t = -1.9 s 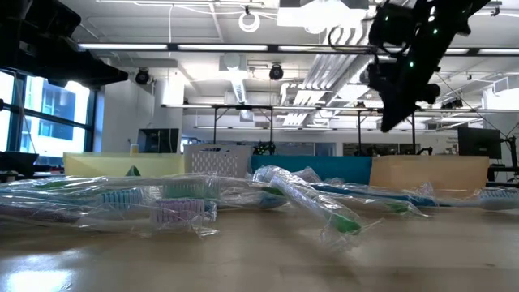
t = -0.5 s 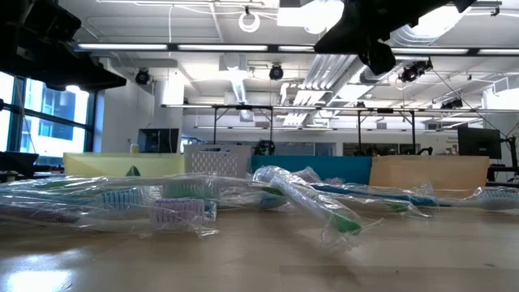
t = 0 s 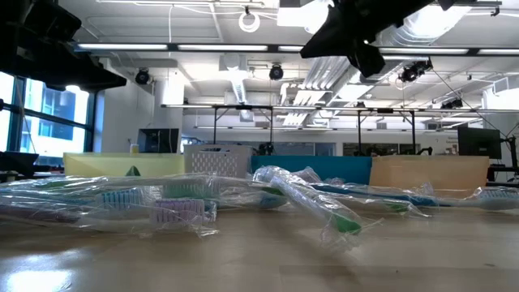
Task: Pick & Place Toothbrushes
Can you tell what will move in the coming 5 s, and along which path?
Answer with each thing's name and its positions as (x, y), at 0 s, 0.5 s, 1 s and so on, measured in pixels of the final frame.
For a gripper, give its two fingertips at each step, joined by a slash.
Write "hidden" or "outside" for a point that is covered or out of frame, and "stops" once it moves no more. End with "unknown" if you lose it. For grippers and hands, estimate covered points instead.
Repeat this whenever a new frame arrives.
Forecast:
wrapped purple toothbrush: (274, 183) (274, 183) (274, 183) (274, 183) (274, 183) (274, 183) (279, 184) (292, 184) (299, 180) (298, 149) (313, 97)
robot's left gripper: (125, 84)/(117, 81) (126, 84)/(117, 81) (125, 87)/(116, 85) (125, 88)/(116, 85) (124, 90)/(115, 88) (123, 90)/(114, 88) (123, 90)/(115, 88) (124, 90)/(115, 88) (124, 91)/(115, 89) (123, 92)/(114, 91) (122, 94)/(113, 92)
robot's right gripper: (301, 56)/(301, 56) (293, 93)/(294, 93) (291, 120)/(294, 122) (286, 124)/(295, 132) (289, 146)/(300, 153) (285, 153)/(296, 160) (287, 178)/(299, 183) (302, 189)/(313, 193) (307, 189)/(309, 189) (297, 152)/(298, 153) (321, 99)/(321, 100)

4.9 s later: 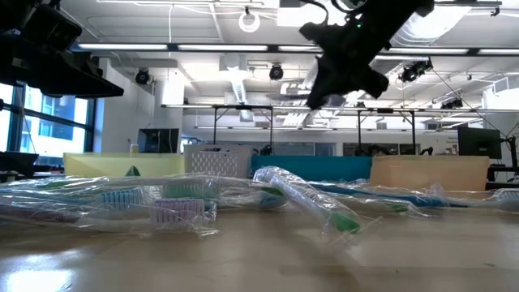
wrapped purple toothbrush: (307, 100) (334, 87) (354, 101) (374, 123) (394, 145) (413, 158) (415, 160) hidden hidden hidden hidden
robot's right gripper: (313, 105)/(313, 105) (343, 95)/(343, 95) (365, 108)/(365, 108) (386, 133)/(386, 133) (404, 150)/(405, 150) (424, 163)/(425, 163) (421, 162)/(426, 162) (416, 163)/(426, 162) (374, 140)/(374, 140) (352, 123)/(352, 123) (338, 107)/(338, 107)

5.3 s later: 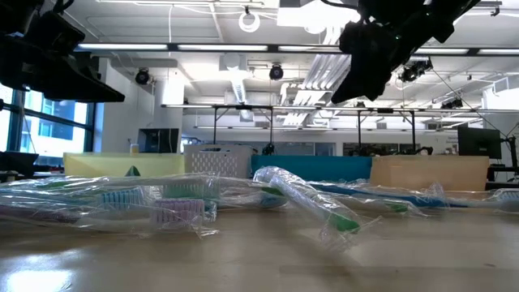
robot's left gripper: (123, 100)/(116, 99) (123, 100)/(116, 97) (126, 94)/(120, 89) (126, 94)/(120, 90) (127, 94)/(122, 89) (127, 94)/(122, 90) stops
robot's right gripper: (332, 101)/(332, 101) (320, 87)/(320, 87) (320, 86)/(320, 86) (335, 103)/(335, 103) (332, 105)/(332, 105) (355, 136)/(355, 136) (343, 131)/(341, 131) (347, 133)/(341, 133) (347, 133)/(341, 133) (347, 133)/(342, 135) (361, 180)/(352, 177)

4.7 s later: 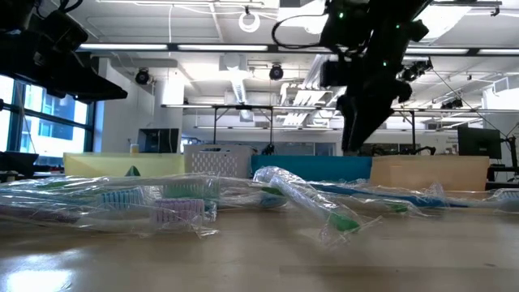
wrapped purple toothbrush: (326, 190) (326, 190) (326, 190) (326, 190) (326, 190) (326, 190) (312, 162) (310, 93) (344, 92) (385, 122) hidden
robot's right gripper: (352, 154)/(346, 153) (364, 189)/(354, 184) (367, 197)/(356, 191) (365, 196)/(357, 192) (362, 194)/(362, 194) (369, 194)/(369, 194) (347, 176)/(347, 176) (335, 109)/(335, 109) (365, 97)/(365, 97) (408, 139)/(408, 139) (428, 156)/(428, 156)

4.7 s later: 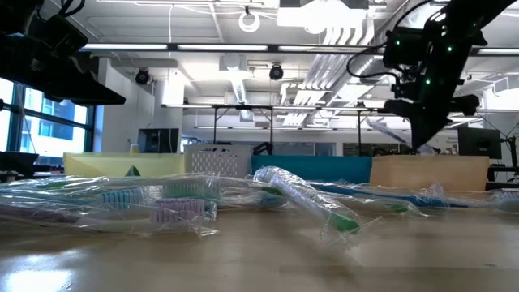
robot's right gripper: (419, 149)/(419, 149) (428, 157)/(428, 157) (426, 157)/(429, 157) (422, 158)/(430, 158) (407, 154)/(412, 155) (390, 147)/(392, 148) (380, 137)/(382, 138) (353, 104)/(354, 106) (327, 72)/(328, 74) (312, 110)/(313, 112) (292, 94)/(292, 96)

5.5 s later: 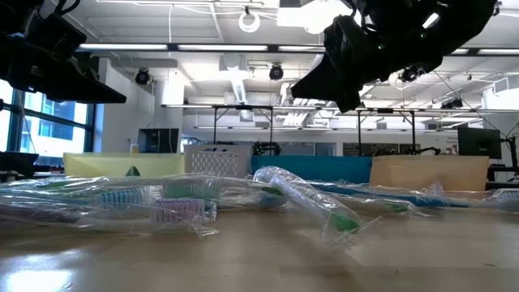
robot's left gripper: (125, 101)/(119, 100) (125, 101)/(119, 100) (124, 103)/(119, 102) (130, 87)/(126, 83) (132, 80)/(128, 78) (132, 84)/(127, 83) stops
robot's right gripper: (292, 92)/(292, 94) (292, 92)/(292, 94) (292, 91)/(292, 94) (291, 93)/(292, 95) (292, 93)/(293, 96) (291, 92)/(292, 94) (306, 108)/(306, 108) (304, 132)/(304, 132) (304, 179)/(304, 172) (303, 184)/(304, 180) (306, 192)/(306, 189)

